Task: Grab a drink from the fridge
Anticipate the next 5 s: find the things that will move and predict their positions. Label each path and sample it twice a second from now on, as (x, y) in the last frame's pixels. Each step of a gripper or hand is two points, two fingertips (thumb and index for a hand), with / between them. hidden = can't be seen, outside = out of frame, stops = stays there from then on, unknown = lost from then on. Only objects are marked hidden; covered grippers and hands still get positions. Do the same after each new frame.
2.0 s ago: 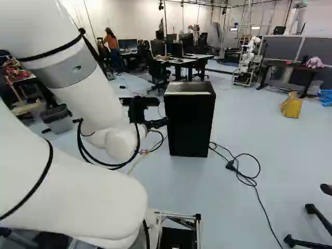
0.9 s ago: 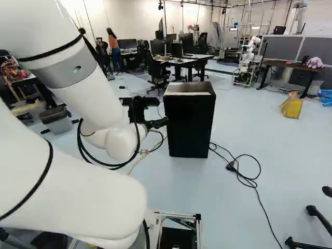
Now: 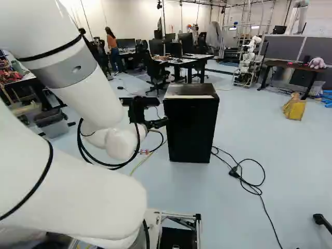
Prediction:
black mini fridge door: (190, 131) (188, 132) (187, 134) (189, 135) (190, 137) (191, 138) stops

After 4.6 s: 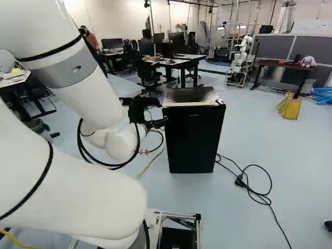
robot's right gripper: (143, 117)/(166, 118) (143, 117)/(166, 118) (144, 116)/(166, 117) (142, 115)/(165, 116) (140, 112)/(162, 114) (139, 110)/(160, 112) (138, 110)/(159, 113) (141, 114)/(160, 118) (144, 116)/(162, 121) (148, 118)/(165, 123) (152, 118)/(168, 124)

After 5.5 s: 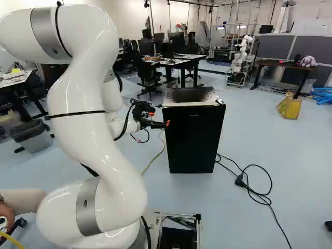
robot's right gripper: (156, 115)/(170, 122) (157, 114)/(171, 121) (159, 113)/(172, 121) (161, 112)/(174, 121) (163, 111)/(175, 120) (165, 111)/(176, 121) (165, 112)/(176, 123) (163, 115)/(174, 126) (160, 118)/(172, 129) stops

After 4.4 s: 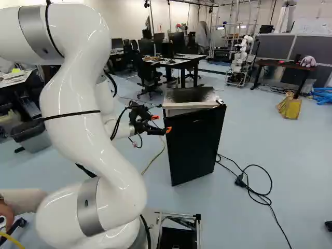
black mini fridge door: (194, 145) (194, 145) (194, 144) (194, 144) (194, 144) (195, 147) (197, 149) (201, 153) (205, 156) (209, 159) (214, 160)
robot's right gripper: (160, 118)/(172, 129) (161, 117)/(173, 128) (163, 117)/(174, 129) (167, 118)/(177, 130) (170, 120)/(180, 133) (173, 122)/(182, 137) (178, 126)/(186, 142) (183, 132)/(190, 149) (191, 138)/(196, 158) (202, 144)/(203, 167) (213, 145)/(211, 169)

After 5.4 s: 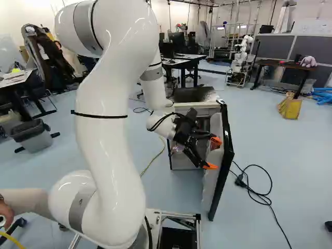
black mini fridge door: (219, 161) (225, 162) (227, 162) (227, 162) (227, 162) (228, 162) (232, 162) (237, 162) (240, 162) stops
hand of person in beige shirt on the left: outside outside outside outside outside (266, 63)/(268, 66) (261, 72)/(264, 75) outside outside outside (55, 84)/(58, 88)
hand of person in beige shirt on the right: outside outside outside outside outside (280, 95)/(283, 98) (211, 75)/(214, 78) (195, 77)/(198, 79) outside outside (53, 107)/(54, 111)
robot's right gripper: (222, 145)/(218, 170) (227, 145)/(222, 170) (226, 146)/(221, 171) (226, 144)/(223, 168) (228, 140)/(227, 164) (233, 137)/(232, 161) (239, 137)/(237, 160) (246, 136)/(243, 160) (251, 136)/(247, 159) (247, 138)/(245, 163) (237, 134)/(243, 158)

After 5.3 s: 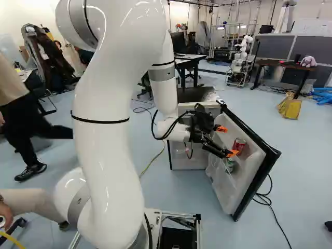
hand holding game controller: (1, 218)/(5, 229) (1, 218)/(6, 229) (2, 215)/(10, 229) (2, 215)/(12, 225) (2, 216)/(15, 222) (2, 216)/(17, 218) stops
robot's right gripper: (228, 132)/(238, 153) (211, 129)/(226, 147) (197, 126)/(215, 139) (186, 126)/(205, 134) (181, 128)/(200, 134) (180, 134)/(198, 138) (175, 139)/(193, 141) (172, 141)/(190, 142) (171, 141)/(188, 141) (172, 140)/(189, 141) (173, 139)/(190, 140)

